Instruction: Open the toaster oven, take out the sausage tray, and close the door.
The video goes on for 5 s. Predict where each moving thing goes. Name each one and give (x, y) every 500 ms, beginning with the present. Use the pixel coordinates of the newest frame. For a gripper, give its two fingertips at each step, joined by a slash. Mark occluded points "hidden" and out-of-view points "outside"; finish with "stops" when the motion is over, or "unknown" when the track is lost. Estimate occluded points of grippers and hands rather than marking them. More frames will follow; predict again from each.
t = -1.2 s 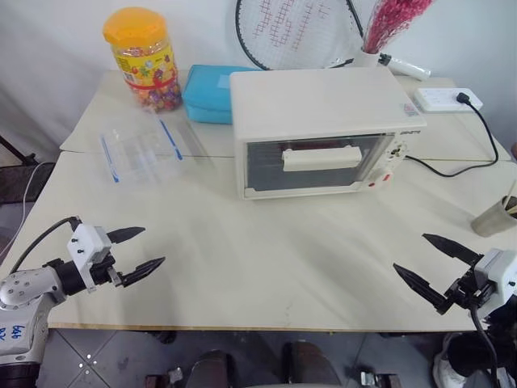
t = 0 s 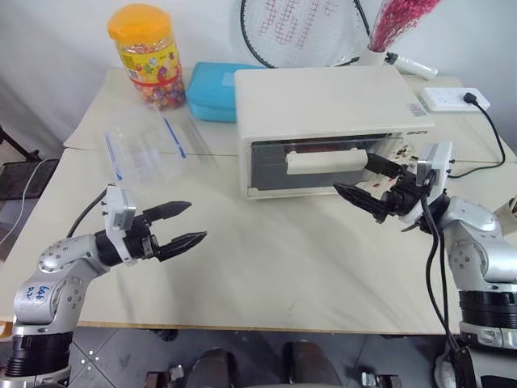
glass toaster oven door with white handle: (316, 166) (314, 200) (317, 210) (312, 226) (315, 226) (313, 227) (309, 227) (307, 225) (306, 221) (310, 219) (314, 219)
ridged metal baking tray: (309, 151) (304, 150) (310, 150) (308, 150) (311, 149) (309, 149) (304, 149) (301, 153) (301, 164) (308, 183) (306, 199)
red sausage: hidden (287, 145) (292, 145) (290, 145) (294, 143) (292, 143) (286, 143) (284, 148) (286, 161) (291, 184) (287, 204)
red sausage: (318, 142) (314, 140) (320, 140) (318, 140) (322, 139) (320, 138) (314, 140) (315, 146) (321, 161) (330, 186) (330, 204)
red sausage: (318, 150) (314, 150) (320, 150) (318, 150) (322, 148) (320, 147) (315, 147) (315, 154) (320, 170) (328, 195) (327, 212)
left gripper: (191, 204)/(207, 234) (225, 183)/(232, 194) (268, 199)/(269, 202) (275, 220)/(275, 223) (245, 212)/(255, 228) (237, 211)/(249, 231) (245, 197)/(257, 217) (255, 176)/(267, 196) (259, 162)/(272, 180) (249, 169)/(260, 183) (243, 190)/(248, 199)
right gripper: (357, 154)/(333, 184) (358, 201)/(336, 238) (400, 219)/(371, 250) (427, 194)/(389, 225) (347, 150)/(340, 168) (323, 147)/(324, 154) (311, 152)/(312, 157) (310, 161)/(310, 165) (313, 178)/(314, 183) (321, 203)/(321, 209) (319, 219)/(321, 226)

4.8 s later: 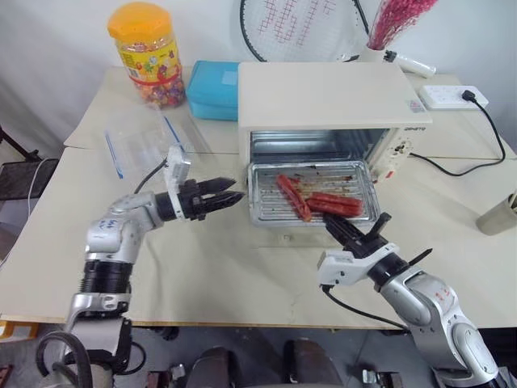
glass toaster oven door with white handle: (313, 219) (315, 220) (317, 220) (315, 220) (312, 221) (315, 214) (329, 174) (333, 165) (336, 165) (340, 166) (332, 165)
ridged metal baking tray: (313, 193) (297, 208) (292, 206) (246, 229) (174, 240) (153, 219) (159, 216) (213, 248) (290, 258) (311, 261) (306, 260)
red sausage: (293, 197) (279, 214) (273, 215) (232, 237) (171, 248) (151, 231) (158, 230) (197, 258) (272, 261) (306, 261) (302, 259)
red sausage: (336, 200) (321, 210) (316, 211) (270, 217) (200, 217) (177, 197) (189, 200) (237, 243) (312, 265) (338, 280) (332, 278)
red sausage: (333, 208) (318, 219) (314, 221) (279, 231) (212, 225) (188, 200) (200, 203) (247, 251) (318, 278) (339, 291) (334, 289)
left gripper: (236, 181)/(245, 194) (254, 204)/(252, 208) (250, 209)/(248, 213) (211, 235)/(208, 240) (152, 259)/(150, 265) (138, 243)/(139, 249) (141, 240)/(142, 246) (178, 258)/(176, 264) (254, 252)/(251, 256) (275, 246)/(271, 249) (264, 245)/(260, 247)
right gripper: (324, 214)/(326, 221) (311, 226)/(313, 233) (307, 229)/(309, 235) (343, 227)/(333, 255) (404, 242)/(402, 246) (374, 230)/(373, 233) (391, 184)/(389, 188) (411, 231)/(391, 262) (441, 285)/(410, 323) (443, 290)/(409, 329) (441, 286)/(407, 325)

